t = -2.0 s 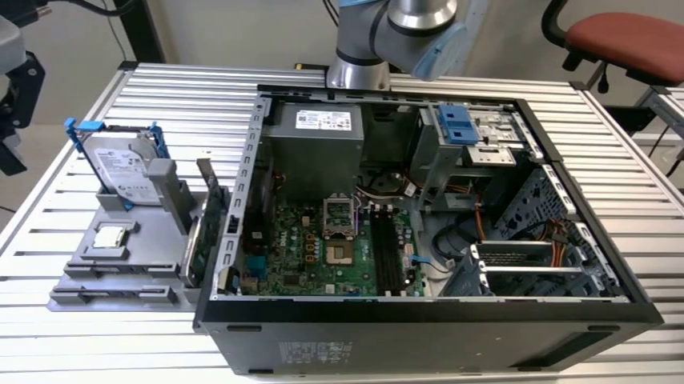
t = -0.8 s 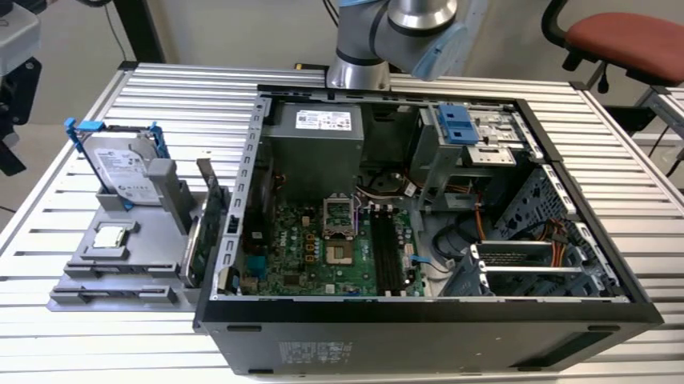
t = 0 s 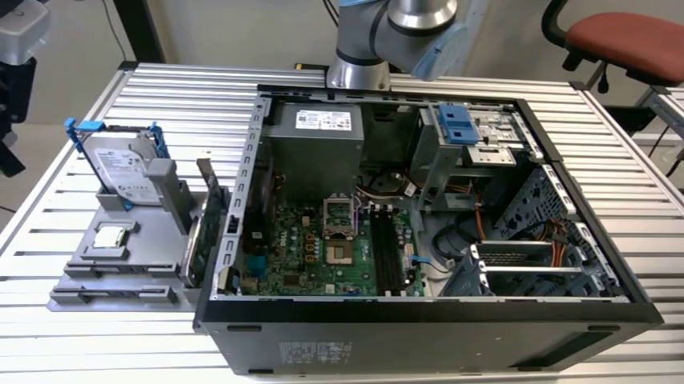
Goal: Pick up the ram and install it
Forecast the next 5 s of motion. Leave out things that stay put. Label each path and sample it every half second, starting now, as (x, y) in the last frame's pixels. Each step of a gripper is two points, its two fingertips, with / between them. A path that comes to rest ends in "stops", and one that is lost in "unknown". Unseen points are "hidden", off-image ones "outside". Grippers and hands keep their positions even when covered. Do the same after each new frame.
gripper: (10, 170)/(10, 170) (10, 171)/(10, 171) (10, 172)/(10, 172) (10, 173)/(10, 173) (10, 174)/(10, 174) (10, 175)/(10, 175) (12, 175)/(12, 175) (12, 176)/(12, 176) (12, 176)/(12, 176) (12, 176)/(12, 176) (18, 155)/outside

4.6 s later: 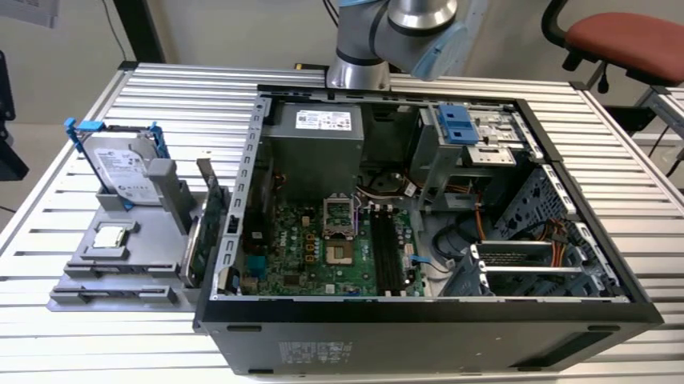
gripper: (12, 176)/(12, 176) (24, 134)/outside (24, 134)/outside (24, 134)/outside (25, 135)/outside (30, 140)/outside (36, 145)/outside (41, 150)/outside (45, 155)/(2, 224) (50, 160)/(8, 229) (57, 165)/(18, 233)

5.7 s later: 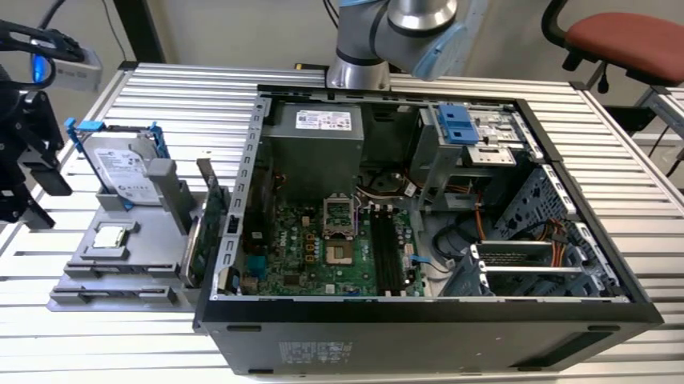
gripper: (63, 172)/(25, 240) (67, 177)/(30, 245) (70, 183)/(34, 251) (73, 188)/(39, 255) (77, 193)/(44, 260) (79, 201)/(47, 268) (82, 207)/(50, 275) (85, 213)/(53, 281) (87, 220)/(56, 288) (91, 225)/(61, 292) (96, 229)/(67, 296)

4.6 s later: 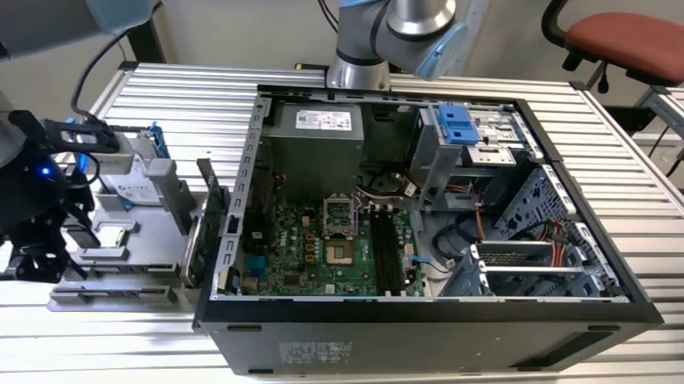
gripper: (92, 226)/(63, 293) (96, 230)/(68, 297) (100, 234)/(71, 301) (103, 238)/(74, 303) (106, 242)/(78, 307) (108, 245)/(82, 310) (109, 248)/(83, 312) (109, 251)/(83, 315) (110, 256)/(84, 319) stops

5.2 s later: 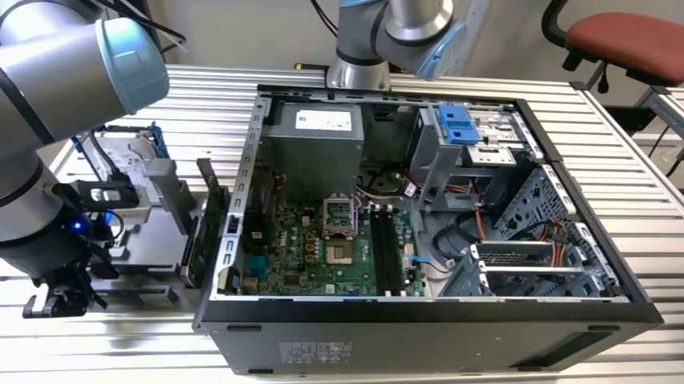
gripper: (112, 259)/(87, 323) (112, 259)/(87, 323) (112, 259)/(87, 323) (112, 259)/(87, 323) (111, 259)/(87, 323) (111, 259)/(87, 323) (111, 259)/(86, 323) (108, 276)/(95, 308) (104, 293)/(104, 293) stops

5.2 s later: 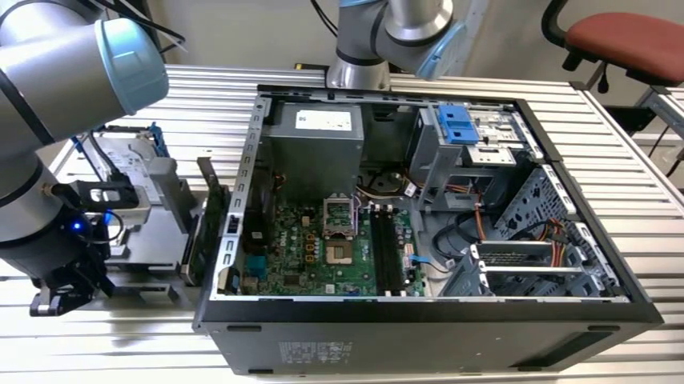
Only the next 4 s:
RAM stick: (112, 291) (112, 290) (110, 288) (108, 286) (106, 284) (103, 281) (100, 278) stops
gripper: (104, 293)/(104, 293) (103, 293)/(103, 293) (101, 291)/(101, 291) (99, 289)/(99, 289) (97, 286)/(97, 286) (94, 283)/(94, 283) (91, 281)/(91, 281) stops

